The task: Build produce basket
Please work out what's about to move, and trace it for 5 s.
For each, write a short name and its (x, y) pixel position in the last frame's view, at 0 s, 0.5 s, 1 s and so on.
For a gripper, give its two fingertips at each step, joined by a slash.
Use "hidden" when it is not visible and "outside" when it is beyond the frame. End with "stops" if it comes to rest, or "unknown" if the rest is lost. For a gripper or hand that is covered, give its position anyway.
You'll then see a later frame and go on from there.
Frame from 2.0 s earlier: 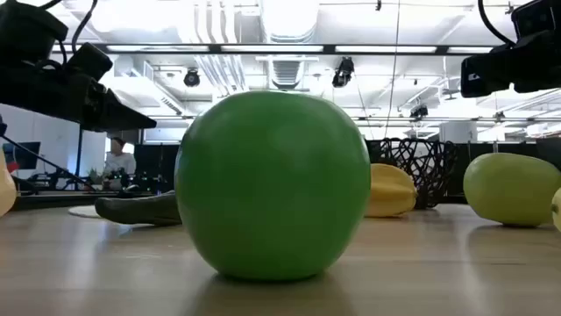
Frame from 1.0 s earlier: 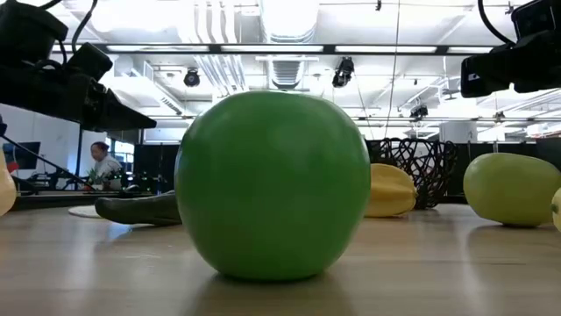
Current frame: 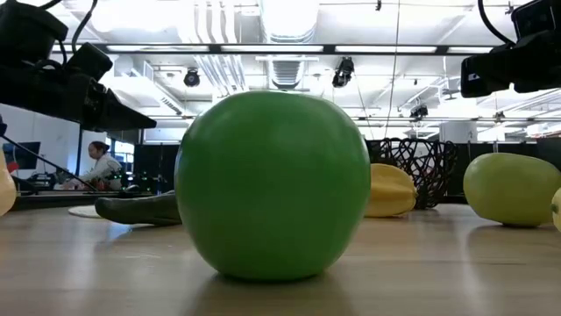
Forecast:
black wire basket: (401, 174) (401, 174) (401, 174) (401, 174) (401, 174) (352, 172) (230, 156) (207, 158) (183, 160) (176, 163) (175, 164)
round white mat: (136, 211) (136, 211) (136, 211) (136, 211) (136, 211) (136, 211) (136, 211) (124, 211) (113, 211) stops
robot's left gripper: (149, 128)/(149, 128) (149, 128)/(149, 128) (149, 128)/(149, 128) (149, 128)/(149, 128) (149, 128)/(149, 128) (149, 128)/(149, 128) (149, 128)/(149, 128) (149, 128)/(149, 128) (149, 128)/(149, 128) (149, 128)/(149, 128) (155, 109)/(155, 109)
robot's right gripper: (446, 91)/(446, 91) (441, 56)/(441, 56) (399, 71)/(399, 71) (366, 115)/(366, 117) (349, 149)/(349, 147) (312, 159)/(312, 159) (230, 143)/(230, 143) (204, 156)/(204, 156) (191, 143)/(191, 143) (188, 142)/(188, 141) (186, 141)/(186, 139)

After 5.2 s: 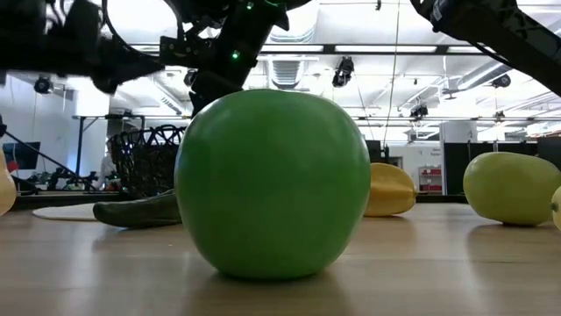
black wire basket: (174, 164) (153, 154) (142, 150) (168, 167) (173, 166) stops
round white mat: (110, 212) (88, 213) (81, 214) (129, 209) (142, 208) stops
robot's left gripper: (161, 66)/(161, 66) (173, 46)/(173, 46) (163, 22)/(163, 22) (143, 14)/(143, 14) (142, 28)/(142, 28) (141, 36)/(141, 36) (143, 46)/(143, 46) (144, 54)/(144, 54) (144, 62)/(144, 62) stops
robot's right gripper: (185, 140)/(186, 139) (165, 125)/(165, 125) (146, 126)/(146, 126) (182, 152)/(182, 151) (196, 134)/(196, 130) (276, 97)/(279, 98) (348, 147)/(353, 148) (349, 186)/(354, 185) (279, 98)/(280, 98) (198, 113)/(199, 113) (184, 159)/(189, 159)

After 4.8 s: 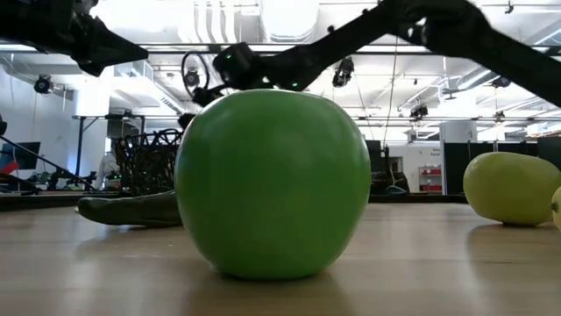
orange carrot with leaves: hidden hidden hidden hidden hidden hidden hidden hidden (397, 148) (275, 107) (224, 104)
yellow-green mango: (514, 190) (514, 190) (514, 190) (514, 190) (514, 190) (514, 190) (513, 189) (508, 188) (492, 190) (500, 190) (501, 190)
robot's right gripper: (186, 147)/(188, 146) (184, 154)/(194, 153) (184, 124)/(193, 124) (236, 102)/(242, 102) (370, 98)/(373, 101) (476, 158)/(490, 158) (520, 192)/(536, 185) (523, 210)/(523, 209) (381, 128)/(381, 128) (262, 87)/(262, 87) (219, 84)/(219, 84)

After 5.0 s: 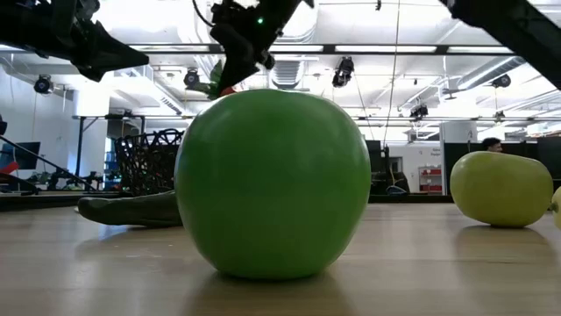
robot's left gripper: (146, 65)/(146, 65) (147, 76)/(147, 76) (149, 72)/(149, 72) (149, 70)/(149, 70) (149, 70)/(149, 70) (147, 67)/(147, 67) (148, 108)/(148, 108) outside outside outside outside
robot's right gripper: (219, 84)/(219, 84) (221, 89)/(221, 89) (229, 119)/(229, 119) (242, 135)/(245, 136) (252, 124)/(260, 122) (273, 113)/(277, 112) (303, 131)/(305, 132) (309, 128)/(310, 127) stops

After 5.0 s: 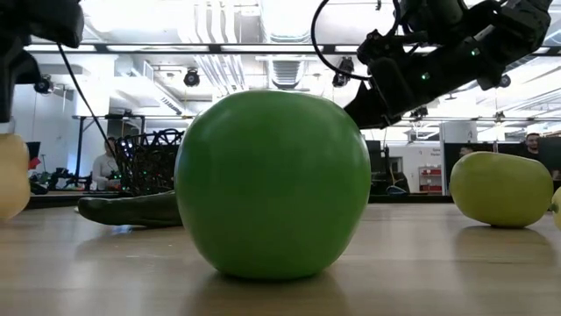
yellow pear: (4, 178) (2, 180) (0, 183) (0, 183) (0, 181) (0, 180) (0, 180) (46, 118) (122, 121) (153, 134) (155, 152)
robot's left gripper: outside (6, 86)/(5, 84) (9, 114)/(2, 95) outside outside outside outside (66, 63)/(66, 63) (162, 49)/(162, 49) (169, 121)/(169, 121) (169, 138)/(172, 139)
robot's right gripper: (309, 128)/(310, 128) (311, 130)/(312, 130) (316, 138)/(317, 138) stops

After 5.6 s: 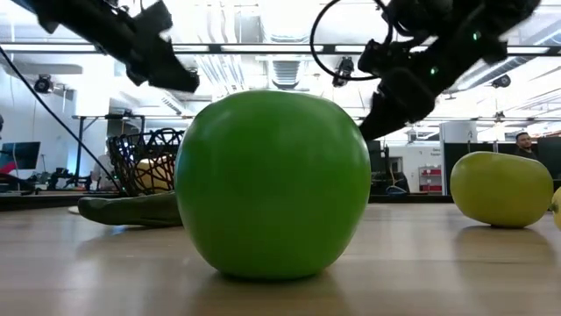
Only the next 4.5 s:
yellow-green mango: (501, 190) (501, 190) (501, 190) (493, 190) (439, 168) (339, 113) (259, 68) hidden hidden hidden
robot's left gripper: (189, 85)/(193, 81) (206, 68)/(204, 61) (210, 82)/(208, 77) (211, 75)/(211, 69) (213, 68)/(213, 61) (205, 66)/(204, 59) (178, 77)/(180, 75) (172, 80)/(177, 79) (174, 84)/(178, 83) (172, 68)/(173, 64)
robot's right gripper: (330, 145)/(331, 145) (416, 153)/(417, 158) (523, 145)/(503, 165) (505, 188)/(478, 180) (454, 214)/(433, 198) (345, 151)/(342, 153) (236, 85)/(244, 93) (219, 160)/(229, 162) (214, 153)/(225, 158) (237, 89)/(244, 101)

